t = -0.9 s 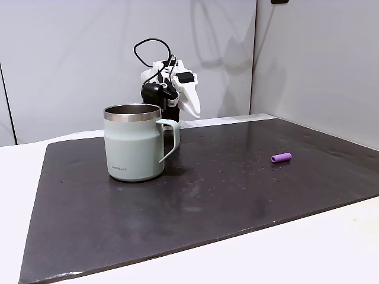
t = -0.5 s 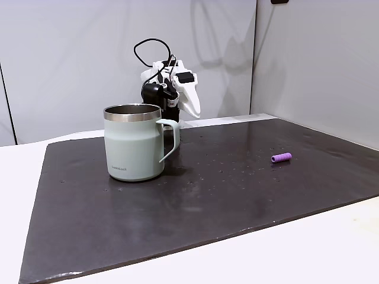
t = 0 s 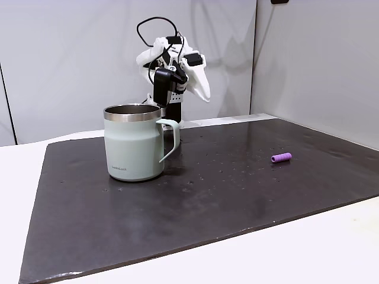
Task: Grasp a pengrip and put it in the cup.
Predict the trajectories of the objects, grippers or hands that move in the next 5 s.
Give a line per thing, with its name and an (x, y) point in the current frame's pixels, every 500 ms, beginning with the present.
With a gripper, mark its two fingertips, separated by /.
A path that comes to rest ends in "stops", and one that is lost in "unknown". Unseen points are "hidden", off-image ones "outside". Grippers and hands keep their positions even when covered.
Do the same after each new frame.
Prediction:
purple pen grip: (281, 157) (281, 157) (281, 157) (281, 157) (280, 148) (278, 123) (276, 99) (259, 76) (205, 66) (144, 72) hidden
white robot gripper: (208, 98)/(208, 102) (233, 59)/(229, 70) (254, 93)/(245, 99) (276, 128)/(262, 129) (287, 141)/(272, 138) (283, 119)/(272, 117) (280, 98)/(271, 96) (262, 76)/(255, 76) (208, 66)/(203, 67) (141, 73)/(144, 74) (124, 69)/(136, 79)

